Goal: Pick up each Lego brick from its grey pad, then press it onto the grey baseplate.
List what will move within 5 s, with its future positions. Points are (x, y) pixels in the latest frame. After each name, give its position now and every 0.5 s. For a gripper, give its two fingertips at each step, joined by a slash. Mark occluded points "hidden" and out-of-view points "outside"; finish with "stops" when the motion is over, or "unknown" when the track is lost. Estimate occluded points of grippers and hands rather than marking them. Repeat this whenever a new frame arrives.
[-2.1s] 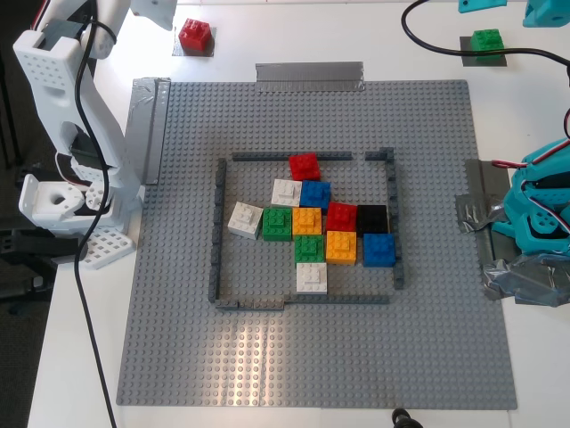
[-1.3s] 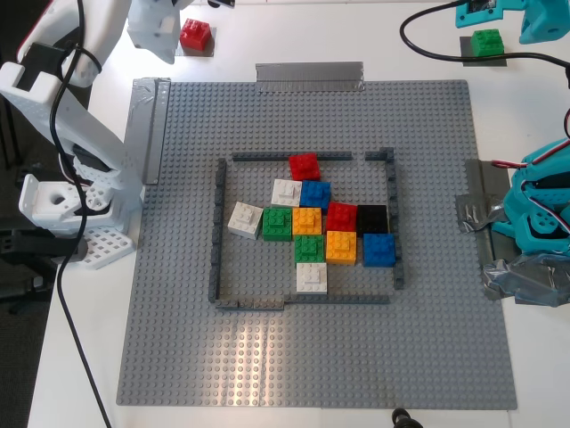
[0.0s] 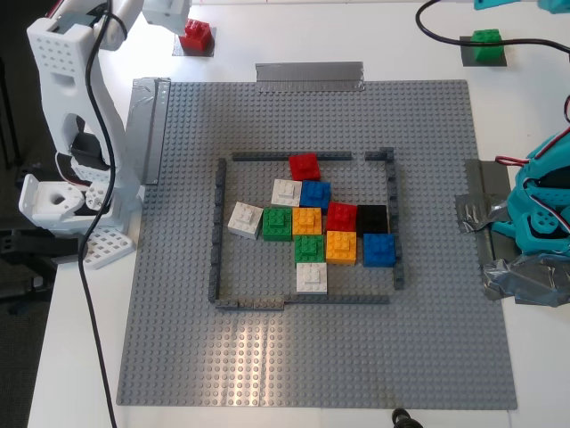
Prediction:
red Lego brick: (195, 36) (195, 36) (195, 36) (196, 35) (196, 34) (196, 33) (197, 32) (196, 32) (193, 22) (195, 13) (216, 70)
green Lego brick: (487, 45) (487, 45) (487, 45) (487, 45) (487, 45) (487, 45) (487, 45) (488, 46) (490, 50) (493, 46) (497, 13)
robot's left gripper: (537, 4)/outside (529, 17)/(526, 5) (519, 36)/(511, 16) (511, 41)/(503, 19) (496, 44)/(487, 24) (493, 46)/(483, 27) (488, 45)/(478, 25) (488, 46)/(480, 31) (494, 45)/(491, 38) (498, 51)/(495, 46) (503, 11)/(499, 5)
robot's right gripper: (185, 34)/(192, 14) (192, 33)/(199, 12) (197, 34)/(204, 14) (199, 33)/(206, 14) (197, 34)/(204, 16) (195, 32)/(201, 14) (196, 32)/(200, 17) (193, 37)/(196, 31) (193, 15)/(195, 8) (193, 2)/outside (211, 57)/(218, 51)

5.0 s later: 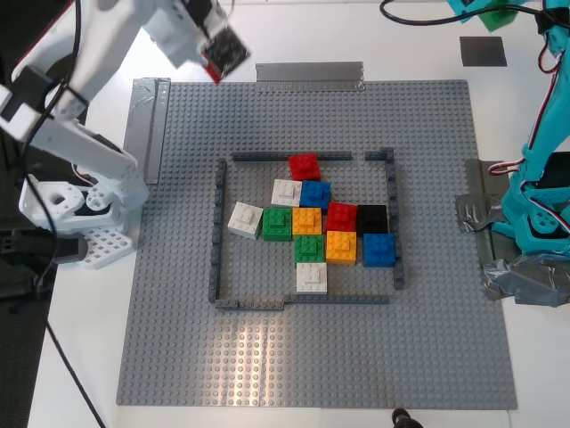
red Lego brick: (216, 70) (224, 131) (240, 167) (256, 182) (256, 193) stops
green Lego brick: (497, 13) hidden (413, 118) (387, 213) (401, 271) (402, 277) (398, 287) (395, 292) (390, 295) (381, 289) (381, 281)
robot's left gripper: (503, 11)/(499, 5) (466, 32)/(460, 25) (428, 114)/(420, 110) (403, 205)/(394, 202) (412, 265)/(403, 263) (413, 273)/(404, 272) (403, 286)/(394, 285) (399, 291)/(390, 291) (396, 294)/(387, 294) (380, 284)/(372, 284) (385, 280)/(376, 280)
robot's right gripper: (211, 57)/(218, 51) (216, 123)/(226, 122) (233, 160)/(242, 160) (248, 177)/(257, 176) (250, 191)/(259, 191) (245, 195)/(254, 194) (251, 195)/(260, 194) (249, 199)/(270, 197) (232, 184)/(256, 181) (181, 135)/(181, 135) (151, 104)/(151, 103)

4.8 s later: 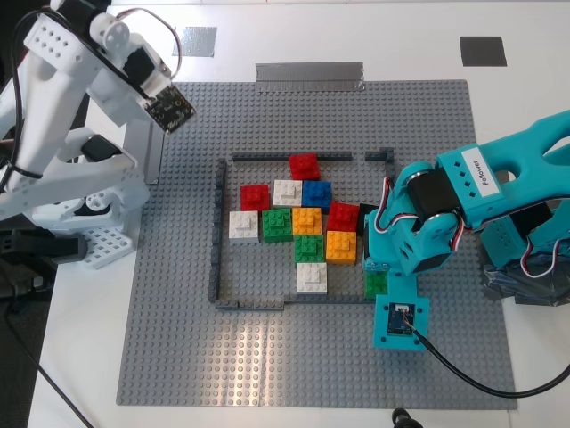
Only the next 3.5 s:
robot's left gripper: (384, 280)/(376, 280) (384, 276)/(375, 276) (385, 272)/(376, 271) (385, 274)/(376, 273) (387, 273)/(367, 272) (400, 248)/(373, 245) (394, 51)/(394, 51) (485, 15)/(485, 15)
robot's right gripper: (157, 116)/(158, 115) (149, 74)/(149, 74) (174, 35)/(174, 34) (188, 39)/(189, 38) stops

